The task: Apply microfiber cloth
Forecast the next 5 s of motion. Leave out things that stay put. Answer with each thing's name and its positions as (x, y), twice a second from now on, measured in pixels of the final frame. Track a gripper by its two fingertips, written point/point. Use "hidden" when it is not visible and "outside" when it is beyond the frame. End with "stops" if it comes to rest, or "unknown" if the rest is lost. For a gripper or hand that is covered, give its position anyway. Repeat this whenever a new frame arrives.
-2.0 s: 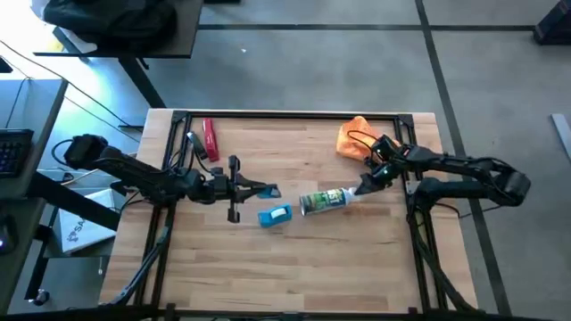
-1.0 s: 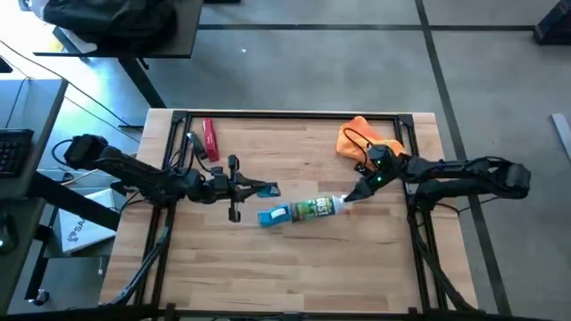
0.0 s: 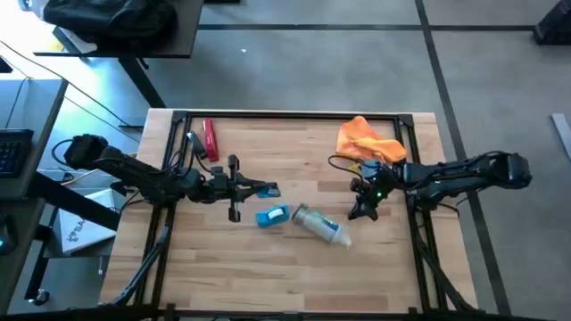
dust spray can: (320, 226) (329, 224) (325, 226) (322, 227) (323, 227) (324, 225) (322, 223) (315, 208) (312, 198) (316, 195) (321, 192)
black smartphone: (268, 190) (268, 190) (268, 192) (269, 196) (269, 197) stops
left gripper: (269, 185)/(268, 188) (269, 185)/(268, 188) (270, 187)/(268, 191) (270, 191)/(269, 194) (270, 192)/(269, 195) (270, 193)/(269, 196) stops
right gripper: (348, 217)/(375, 219) (349, 212)/(376, 219) (345, 244)/(366, 245) (349, 284)/(365, 279) (345, 272)/(359, 268) (334, 258)/(346, 252) (337, 250)/(349, 244) (327, 233)/(337, 229) (323, 224)/(332, 220) (326, 216)/(335, 212) (327, 205)/(337, 200)

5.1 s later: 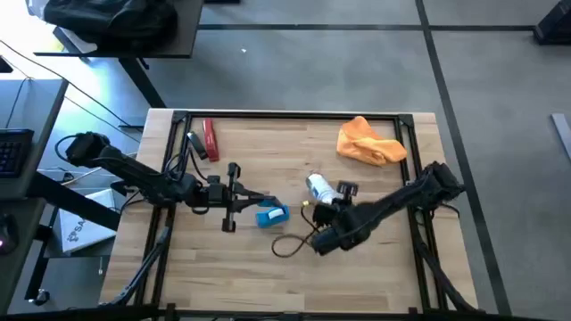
dust spray can: (322, 191) (306, 186) (307, 185) (306, 183) (307, 181) (308, 181) (307, 181) (306, 186) stops
black smartphone: (269, 202) (269, 202) (268, 209) (269, 205) (266, 207) (262, 203) (264, 190) (266, 183) stops
left gripper: (270, 197)/(269, 201) (270, 197)/(269, 201) (269, 206)/(268, 209) (269, 201)/(268, 204) (267, 204)/(265, 207) (264, 201)/(262, 204) (266, 185)/(265, 189) (269, 176)/(268, 180) stops
right gripper: (327, 202)/(337, 198) (309, 179)/(318, 181) (310, 174)/(319, 176) (309, 171)/(318, 173) (306, 168)/(315, 171) (314, 159)/(324, 162) (307, 162)/(319, 165) (304, 170)/(315, 172) (302, 175)/(313, 178) (301, 177)/(313, 181) (301, 177)/(311, 184)

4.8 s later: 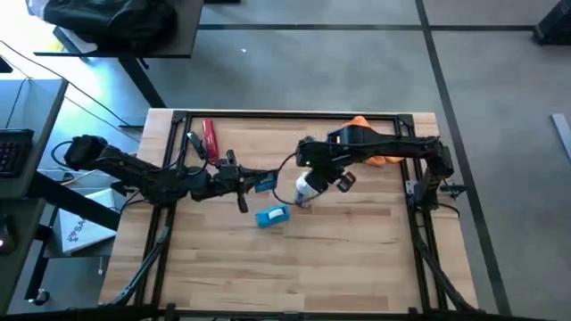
black smartphone: (265, 181) (265, 181) (264, 182) (264, 182) (263, 182) (257, 180) (249, 176) (244, 169) (243, 168) (249, 162) (255, 155)
left gripper: (269, 174)/(268, 177) (269, 174)/(268, 177) (268, 175)/(268, 178) (268, 175)/(267, 179) (266, 175)/(265, 178) (259, 173)/(259, 176) (250, 168)/(250, 172) (243, 160)/(245, 164) (242, 158)/(244, 162) (247, 153)/(249, 156) (252, 146)/(254, 150)
right gripper: (302, 177)/(313, 184) (298, 177)/(309, 185) (297, 179)/(308, 186) (298, 180)/(308, 187) (298, 180)/(309, 186) (297, 181)/(309, 183) (295, 182)/(306, 185) (302, 174)/(314, 177) (299, 176)/(310, 179) (295, 176)/(304, 179) (291, 174)/(297, 177)

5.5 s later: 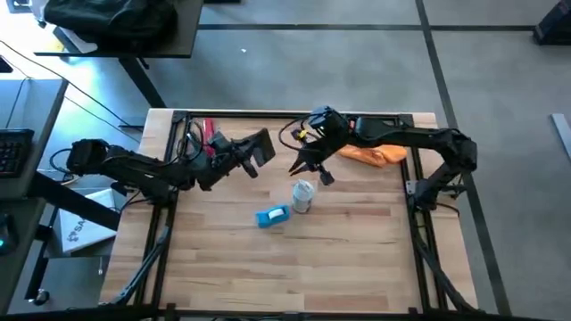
black smartphone: (261, 148) (264, 156) (265, 154) (263, 150) (266, 144) (271, 152) (266, 147) (265, 155) (264, 155) (267, 152) (273, 154)
left gripper: (258, 140)/(260, 144) (260, 149)/(261, 152) (260, 146)/(262, 150) (258, 143)/(260, 146) (259, 136)/(260, 139) (264, 144)/(266, 147) (258, 140)/(260, 143) (262, 149)/(264, 152) (269, 154)/(270, 158) (277, 161)/(277, 165) (282, 166)/(282, 170)

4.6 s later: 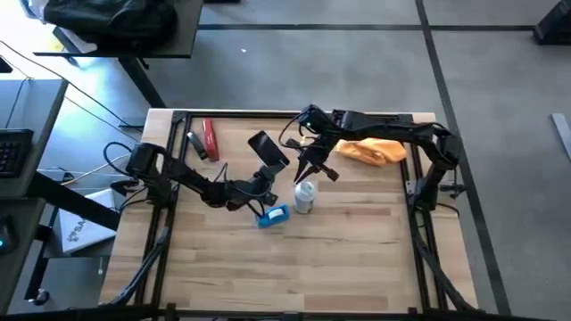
black smartphone: (269, 152) (274, 154) (275, 158) (275, 155) (270, 151) (278, 169) (268, 164) (257, 155) (243, 152) (236, 156) (234, 155)
left gripper: (278, 163)/(278, 167) (283, 167)/(283, 170) (284, 171)/(284, 175) (282, 168)/(283, 171) (279, 163)/(279, 167) (287, 183)/(287, 186) (276, 177)/(276, 181) (265, 166)/(265, 169) (251, 158)/(252, 161) (242, 154)/(245, 157) (236, 148)/(239, 150)
right gripper: (294, 182)/(296, 185) (294, 176)/(297, 178) (297, 179)/(300, 181) (297, 179)/(300, 182) (298, 179)/(301, 182) (297, 179)/(300, 182) (296, 178)/(299, 182) (293, 174)/(296, 177) (290, 174)/(293, 177) (290, 183)/(295, 185) (293, 194)/(300, 197)

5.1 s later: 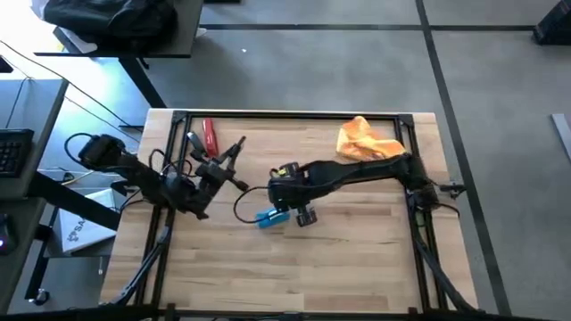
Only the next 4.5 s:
dust spray can: (302, 202) (303, 206) (319, 201) (344, 191) (345, 188) (345, 188) (344, 188) (343, 187) stops
black smartphone: (234, 154) (234, 154) (233, 155) (233, 155) (232, 159) (236, 160) (241, 160) (244, 160) stops
left gripper: (235, 147)/(238, 149) (235, 147)/(238, 149) (234, 148)/(237, 150) (234, 148)/(237, 150) (232, 151)/(236, 153) (236, 152)/(240, 155) (240, 153)/(244, 156) (243, 153)/(246, 156) stops
right gripper: (294, 196)/(302, 199) (288, 206)/(297, 208) (291, 206)/(301, 207) (293, 203)/(302, 205) (298, 193)/(310, 194) (328, 184)/(337, 191) (359, 176)/(365, 188) (363, 170)/(369, 182) (361, 165)/(368, 176) (359, 160)/(367, 169)

